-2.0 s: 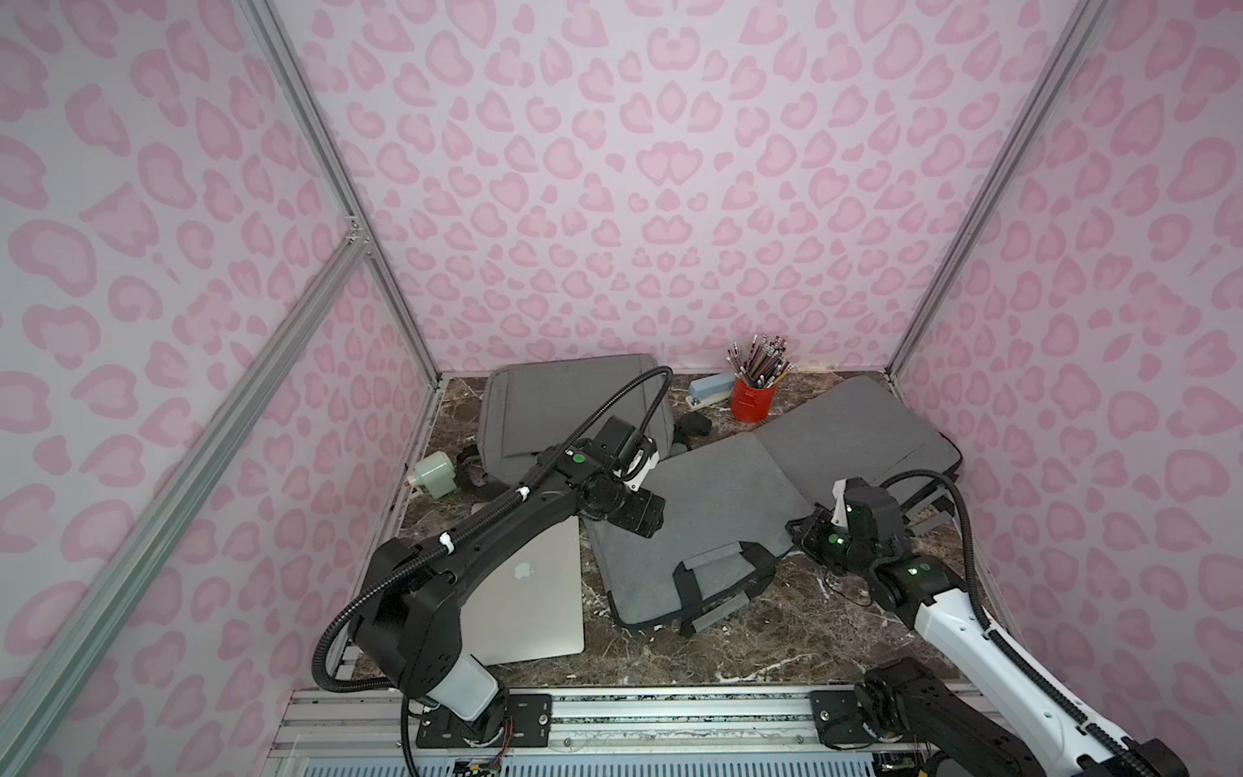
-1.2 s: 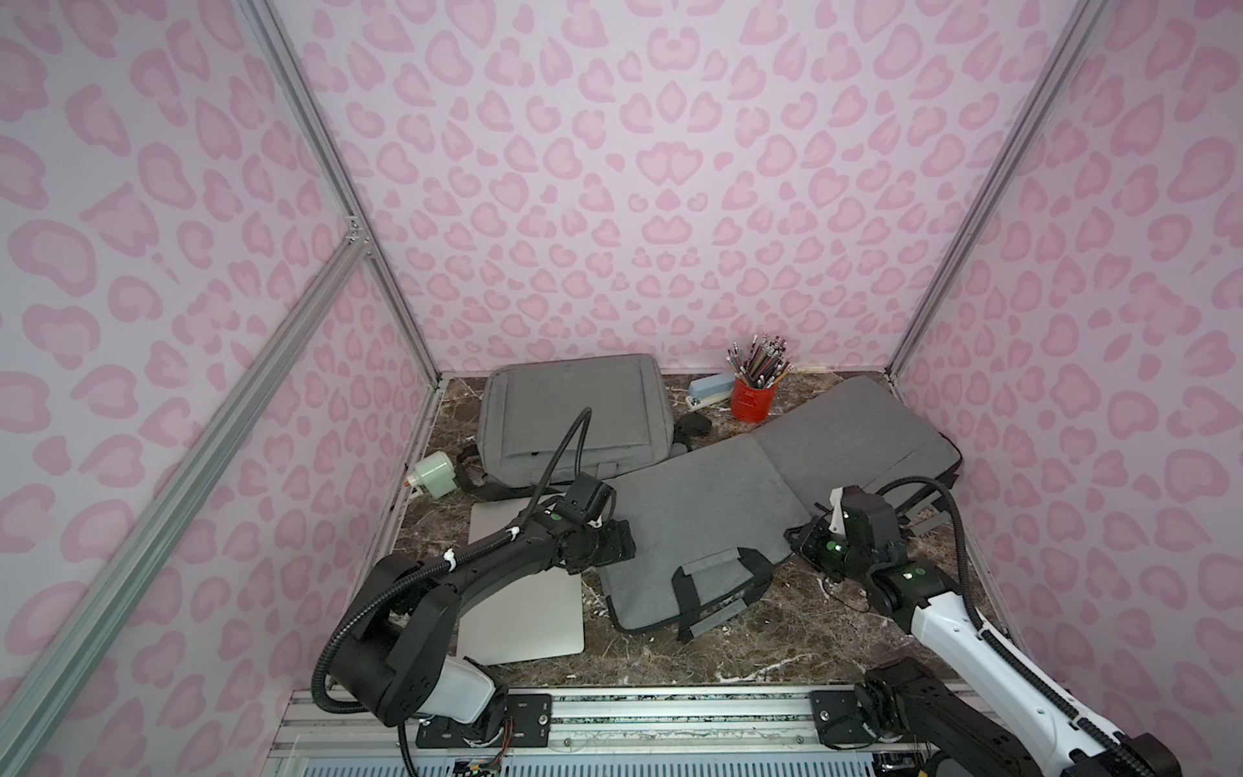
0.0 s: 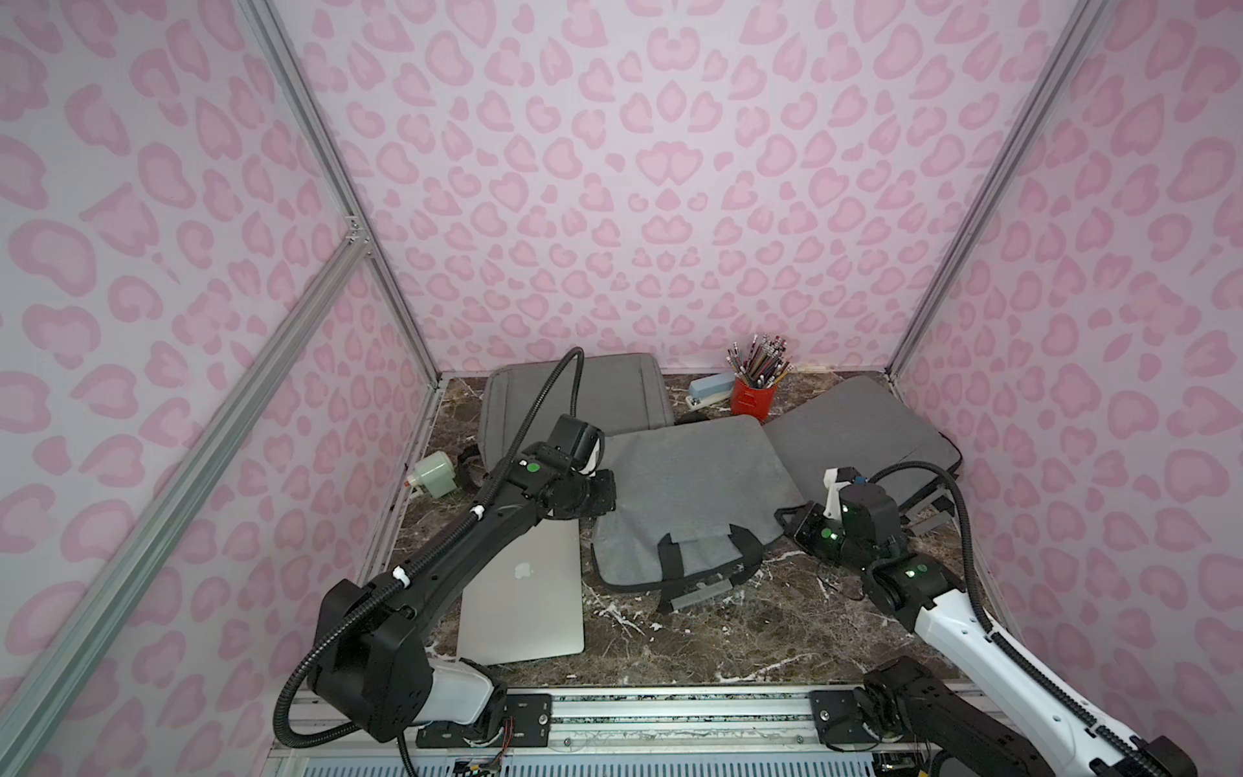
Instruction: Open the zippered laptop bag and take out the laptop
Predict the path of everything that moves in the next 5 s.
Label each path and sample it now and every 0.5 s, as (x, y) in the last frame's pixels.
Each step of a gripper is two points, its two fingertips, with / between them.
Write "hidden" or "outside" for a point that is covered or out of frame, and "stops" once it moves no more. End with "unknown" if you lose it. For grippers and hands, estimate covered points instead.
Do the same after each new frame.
gray zippered laptop bag with dark handles: (693, 501) (637, 458) (623, 460) (622, 460) (621, 460) (620, 460) (619, 460) (618, 458) stops
robot's left gripper: (608, 501)/(611, 500) (564, 447)/(567, 446) (543, 443)/(569, 441) (557, 435)/(600, 442) (639, 487)/(669, 518) (650, 495)/(666, 515) (658, 495)/(659, 496) (654, 486)/(655, 487) (647, 487)/(648, 489) (640, 486)/(641, 488) (634, 485)/(635, 487)
robot's right gripper: (775, 514)/(777, 516) (714, 484)/(716, 486) (692, 487)/(694, 489) (692, 492)/(694, 493) (690, 490)/(692, 491) (690, 489)/(691, 490) (687, 480)/(700, 491) (737, 488)/(759, 492) (724, 490)/(737, 486) (704, 498)/(713, 490) (692, 504)/(699, 493)

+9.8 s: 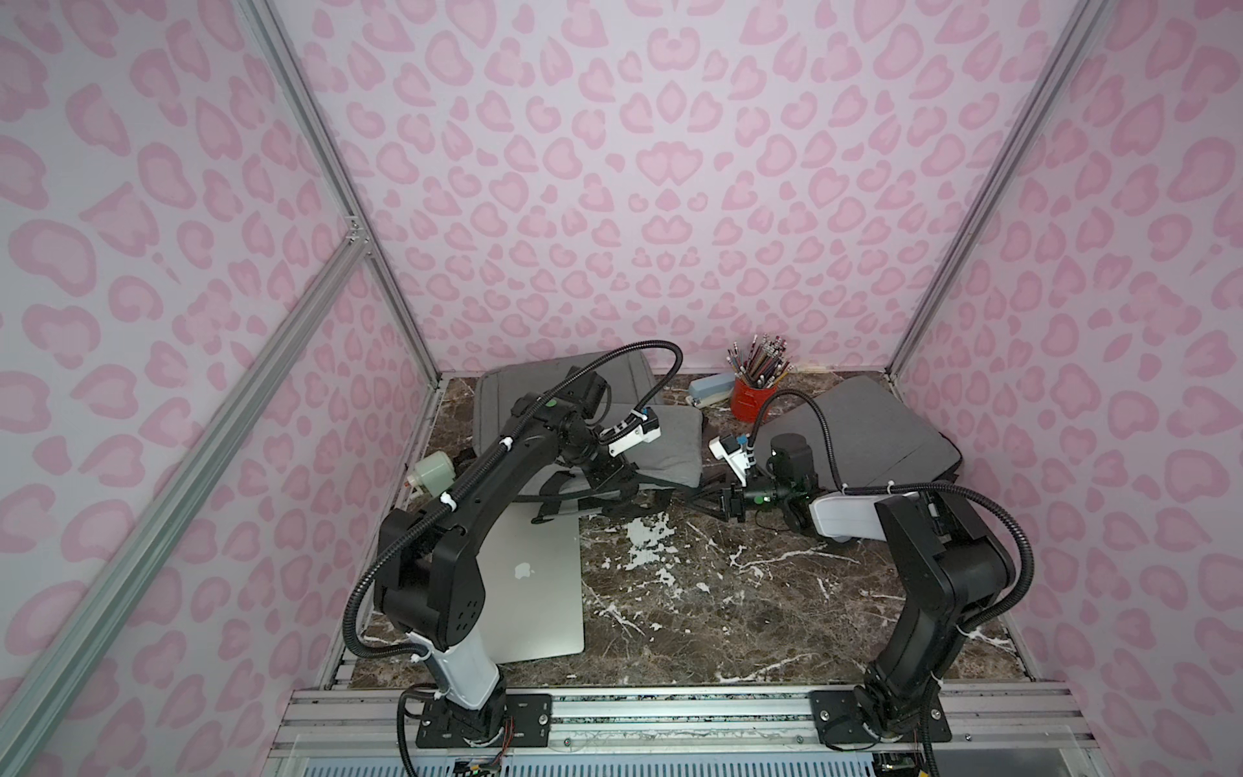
robot's left gripper: (630, 477)/(631, 478) (630, 476)/(631, 478) (630, 476)/(631, 477) (630, 476)/(631, 477) (632, 478)/(633, 480) (636, 491)/(637, 492) (635, 494)/(636, 496) (635, 496)/(636, 497) (632, 496)/(638, 504) (623, 499)/(643, 517) (674, 518)/(696, 534)
robot's right gripper: (686, 503)/(688, 493) (693, 505)/(694, 497) (694, 502)/(695, 499) (694, 500)/(694, 500) (678, 513)/(679, 513) (671, 518)/(671, 518) (708, 513)/(724, 507) (692, 505)/(704, 515) (690, 503)/(692, 508) stops

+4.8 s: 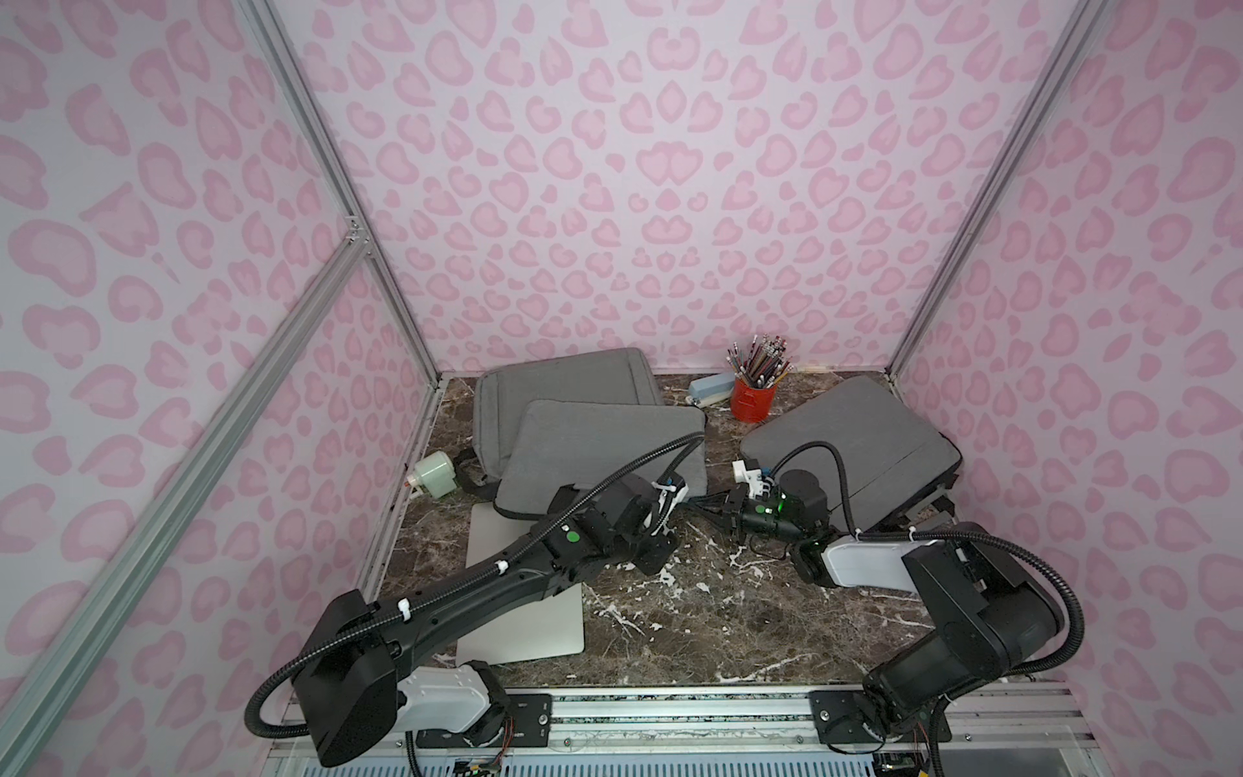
robot's left gripper: (654, 523)/(677, 541) (685, 511)/(704, 523) (692, 513)/(696, 515) (693, 517)/(694, 518) (687, 521)/(689, 522) (681, 520)/(692, 527) (685, 525)/(701, 539) (695, 516)/(705, 525) (697, 517)/(698, 517) stops

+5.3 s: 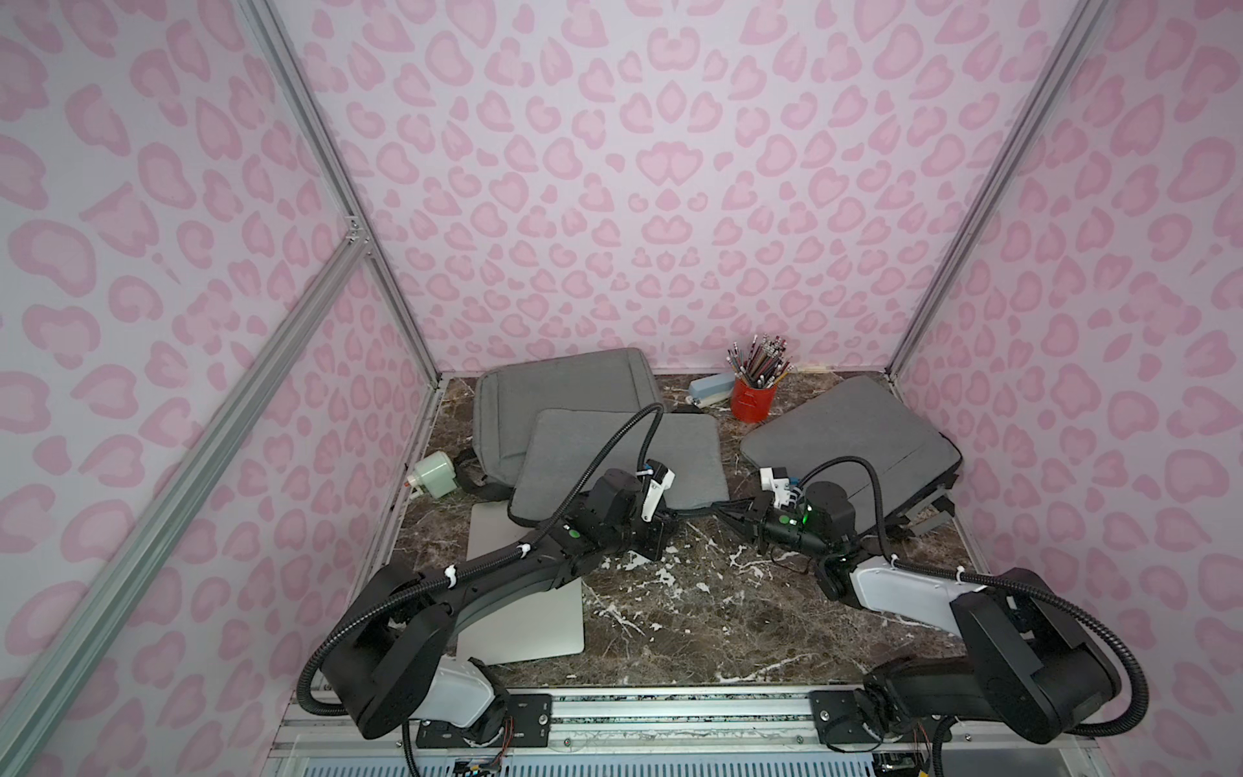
gray zippered laptop bag with dark handles: (621, 466) (627, 466) (632, 467) (637, 468) (637, 465) (638, 464) (639, 462) stops
robot's left gripper: (674, 527)/(675, 527) (645, 526)/(646, 526) (607, 532)/(608, 532) (564, 532)/(565, 531) (532, 527)/(537, 523) (517, 507)/(537, 499) (597, 498)/(617, 515) (635, 507)/(646, 529) (637, 498)/(638, 500) (641, 462)/(643, 463) (651, 446)/(653, 447)
robot's right gripper: (714, 505)/(714, 506) (720, 505)/(721, 506) (725, 504)/(725, 505) (731, 504)/(731, 505) (730, 503)/(730, 504) (726, 497)/(726, 498) (723, 490)/(724, 491) (724, 492)/(724, 493) (726, 493)/(726, 494) (730, 494)/(743, 504) (683, 504)/(695, 519)

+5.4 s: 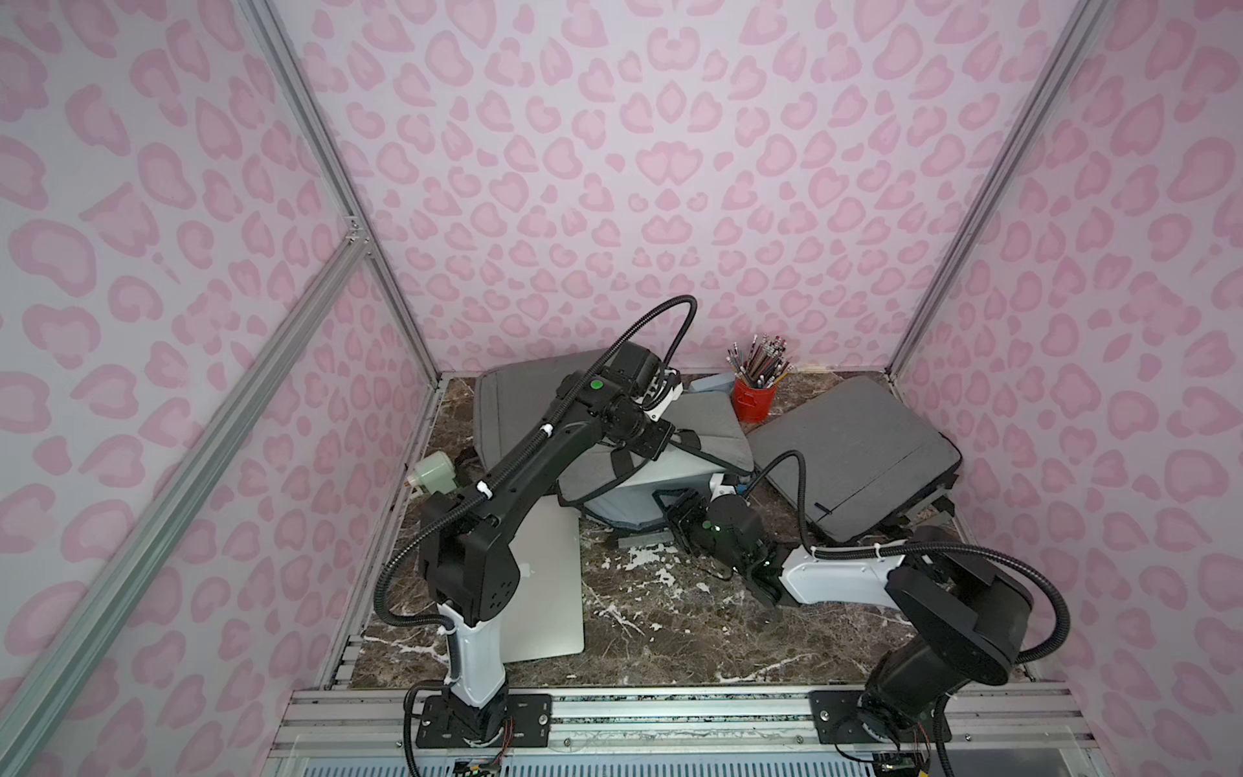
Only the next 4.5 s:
gray zippered laptop bag with dark handles: (651, 458) (653, 458) (653, 458) (652, 455) (645, 455) (638, 456) (629, 453) (622, 451) (611, 446) (600, 441)
silver laptop: (651, 449) (653, 447) (652, 445) (651, 443) (650, 451) (649, 459) (667, 482) (702, 491) (733, 500) (713, 538)
robot's left gripper: (660, 444)/(661, 445) (661, 446)/(663, 447) (662, 448)/(664, 448) (664, 446)/(666, 446) (665, 449)/(667, 450) (660, 455)/(661, 455) (650, 449)/(652, 450) (641, 442)/(643, 443) (612, 437)/(613, 438) (592, 442)/(592, 444)
robot's right gripper: (656, 493)/(665, 513) (649, 479)/(653, 498) (648, 465)/(648, 480) (645, 452)/(646, 466) (644, 448)/(644, 455) (654, 462)/(654, 464) (679, 488)/(680, 490) (720, 499)/(721, 501) (759, 499)/(760, 502) (744, 531)/(746, 533)

